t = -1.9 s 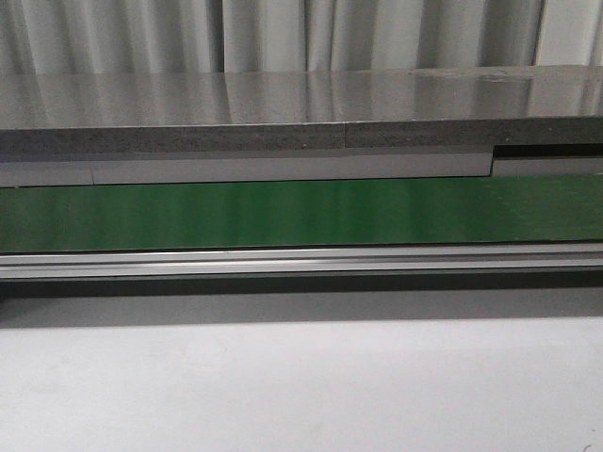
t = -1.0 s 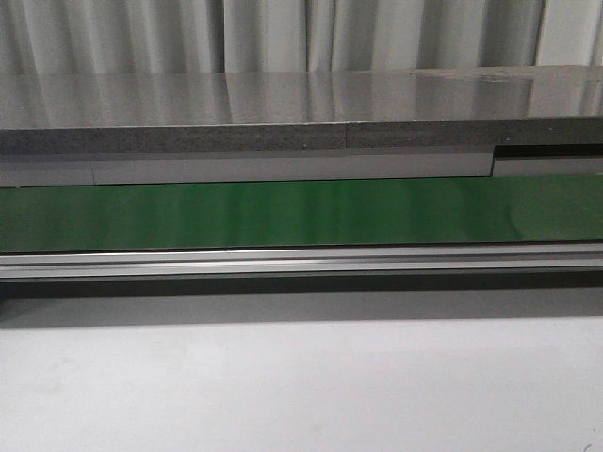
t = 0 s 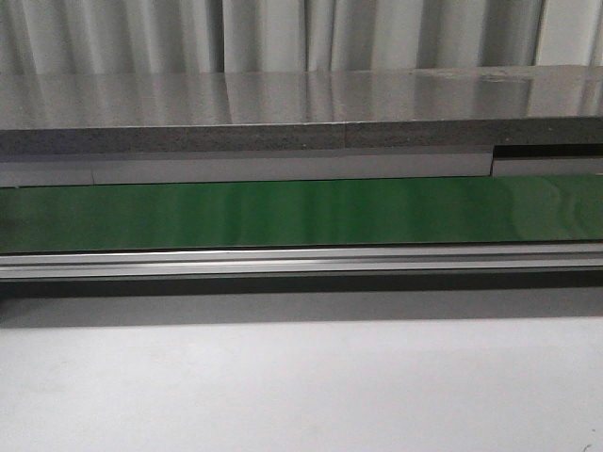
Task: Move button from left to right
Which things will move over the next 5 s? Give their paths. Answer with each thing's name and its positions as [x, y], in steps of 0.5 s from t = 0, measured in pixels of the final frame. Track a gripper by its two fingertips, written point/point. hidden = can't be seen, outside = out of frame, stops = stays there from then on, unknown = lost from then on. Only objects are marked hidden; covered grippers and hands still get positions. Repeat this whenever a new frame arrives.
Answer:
yellow and black push button: hidden hidden hidden [9, 202] [34, 206] [71, 206] [110, 205] [150, 204] [190, 203] [230, 202] [269, 202]

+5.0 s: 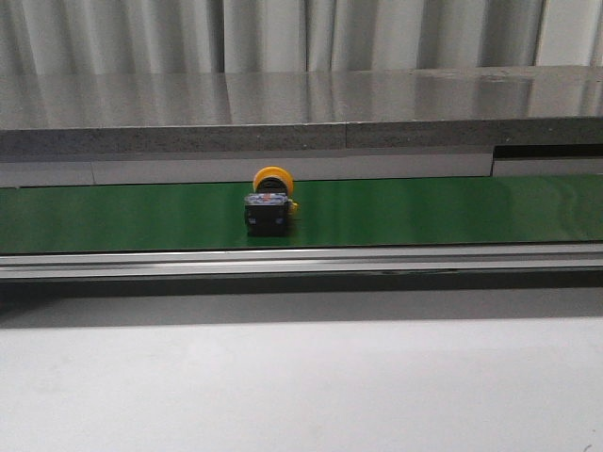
yellow and black push button: [269, 202] [309, 200] [349, 199] [389, 199] [429, 198] [469, 197] [510, 197] [510, 193] [577, 137] hidden hidden
robot's right gripper: outside outside outside outside [565, 69]/outside [485, 151]/[557, 158] [476, 200]/[544, 202] [492, 209]/[529, 210] [577, 147]/outside outside outside

